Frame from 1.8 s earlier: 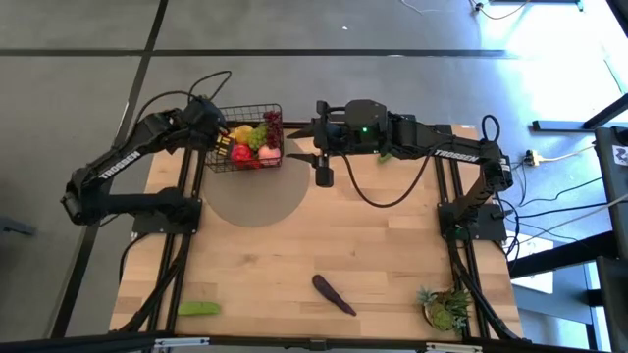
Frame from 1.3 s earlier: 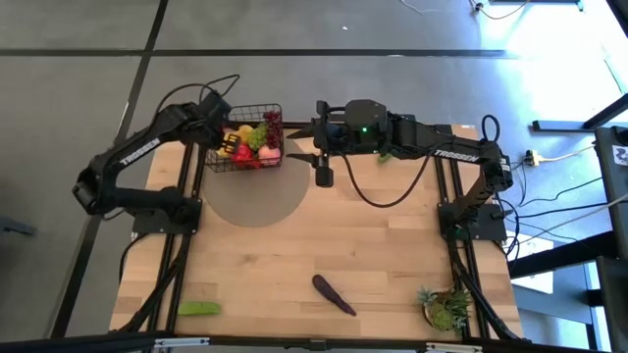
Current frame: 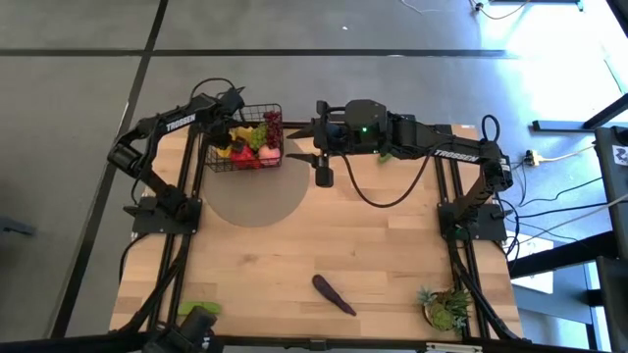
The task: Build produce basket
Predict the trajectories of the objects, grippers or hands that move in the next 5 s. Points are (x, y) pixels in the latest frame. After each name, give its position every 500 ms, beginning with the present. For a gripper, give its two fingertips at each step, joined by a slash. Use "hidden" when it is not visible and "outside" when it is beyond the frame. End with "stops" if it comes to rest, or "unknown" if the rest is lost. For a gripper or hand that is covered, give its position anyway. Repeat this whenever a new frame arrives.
purple eggplant: (332, 294) (332, 294) (332, 294) (332, 294) (332, 294) (332, 294) (332, 294) (331, 294) (330, 292) (329, 291) (322, 276)
robot's left gripper: (220, 146)/(223, 147) (219, 146)/(224, 148) (217, 138)/(223, 140) (233, 154)/(237, 158) (230, 180)/(231, 186) (229, 182)/(229, 188) (226, 187)/(227, 193) stops
robot's right gripper: (286, 154)/(287, 137) (286, 154)/(287, 137) (306, 143)/(310, 127) (333, 171)/(335, 157) (356, 212)/(360, 201) (363, 270)/(367, 258) (353, 302)/(357, 290) (338, 311)/(342, 300) (337, 305)/(341, 294) (336, 301)/(340, 291) (330, 292)/(332, 288)

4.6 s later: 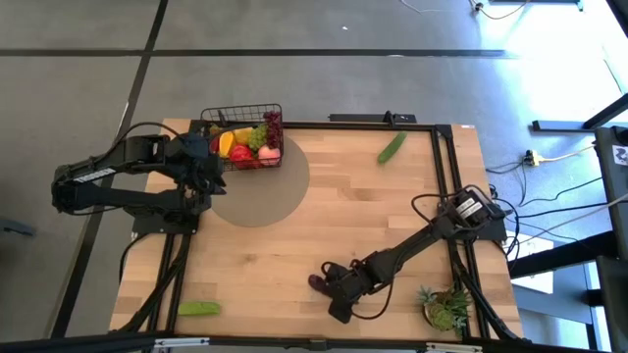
purple eggplant: (329, 291) (320, 272) (308, 241) (282, 166) (259, 131) (255, 132) (254, 139) (253, 147) stops
robot's left gripper: (227, 186)/(227, 192) (227, 186)/(227, 192) (227, 182)/(227, 189) (229, 154)/(232, 160) (225, 140)/(229, 146) (223, 135)/(228, 141) (223, 135)/(228, 141) (224, 135)/(228, 141) (224, 135)/(228, 141) (224, 145)/(228, 151) (212, 195)/(213, 201)
robot's right gripper: (336, 299)/(340, 290) (328, 288)/(330, 285) (317, 257)/(319, 253) (288, 177)/(290, 173) (261, 134)/(262, 131) (253, 148)/(254, 145) (257, 154)/(257, 151) (258, 156)/(259, 151) (258, 154)/(260, 148) (255, 153)/(256, 146) (272, 167)/(270, 159)

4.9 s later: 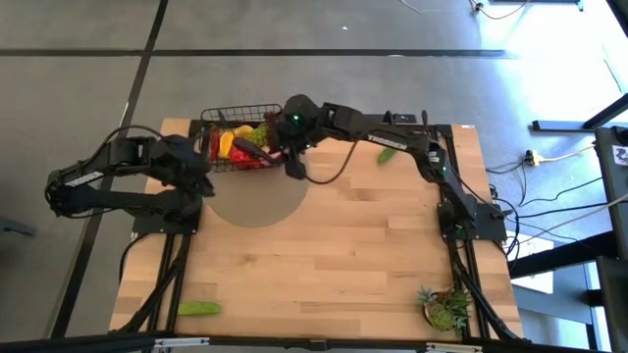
robot's left gripper: (216, 187)/(217, 193) (204, 216)/(203, 221) (212, 247)/(211, 252) (203, 285)/(203, 291) (199, 302)/(199, 308) (204, 299)/(204, 305) (205, 296)/(205, 303) (206, 296)/(206, 305) (208, 309)/(204, 323) (208, 301)/(205, 315) (208, 300)/(207, 313)
robot's right gripper: (269, 164)/(268, 155) (278, 183)/(277, 174) (294, 196)/(292, 187) (306, 198)/(304, 188) stops

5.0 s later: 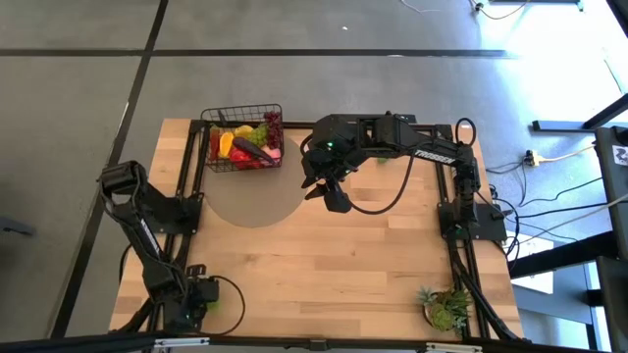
light green gourd: (198, 307) (197, 305) (198, 302) (208, 296) (213, 295) (218, 279) (230, 235) (241, 192) (229, 150) (221, 154) (221, 158)
robot's left gripper: (208, 300)/(207, 313) (206, 301)/(205, 310) (209, 301)/(210, 308) (221, 295)/(222, 301) (222, 299)/(223, 305) (230, 296)/(231, 302) (244, 261)/(246, 267) (256, 194)/(260, 198) (241, 148)/(247, 151) (219, 135)/(225, 137) (223, 140)/(230, 142)
robot's right gripper: (306, 199)/(303, 189) (306, 199)/(303, 189) (306, 199)/(303, 189) (306, 199)/(303, 189) (306, 199)/(303, 189) (306, 199)/(303, 189) (306, 199)/(303, 189) (305, 199)/(303, 189) (290, 182)/(288, 171) (281, 144)/(284, 133) (282, 144)/(284, 133)

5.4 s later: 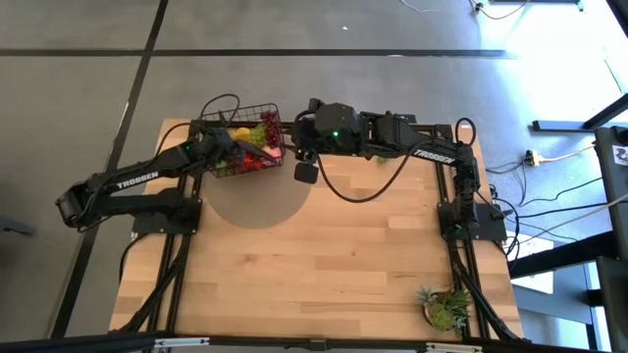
robot's left gripper: (225, 143)/(232, 145) (225, 143)/(231, 145) (225, 144)/(232, 146) (224, 143)/(233, 148) (230, 131)/(238, 138) (248, 157)/(252, 167) (249, 159)/(252, 170) (253, 154)/(256, 165) (259, 151)/(261, 163) stops
robot's right gripper: (282, 144)/(284, 134) (282, 144)/(284, 134) (282, 144)/(284, 134) (282, 144)/(284, 134) (282, 144)/(284, 134) (278, 148)/(280, 137) (314, 121)/(321, 115) (352, 130)/(360, 127) (366, 122)/(375, 120) stops

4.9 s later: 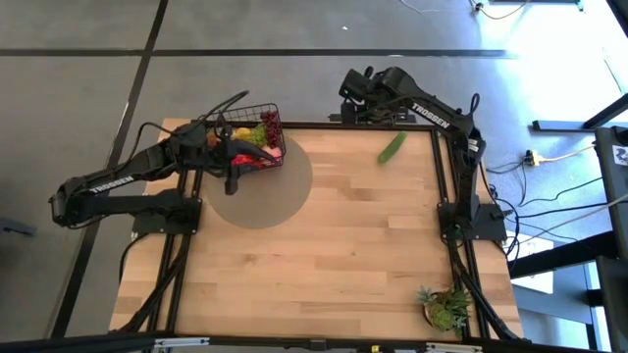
dark green cucumber: (392, 147) (392, 147) (392, 147) (392, 147) (392, 147) (392, 147) (391, 147) (386, 147) (383, 147) stops
robot's right gripper: (366, 121)/(375, 120) (367, 123)/(376, 123) (368, 139)/(376, 142) (374, 146)/(389, 153) (377, 155)/(392, 162) (377, 153)/(392, 161) (380, 151)/(390, 156) (379, 154)/(386, 157) (375, 153)/(384, 155) (375, 155)/(381, 156) (368, 157)/(374, 157)

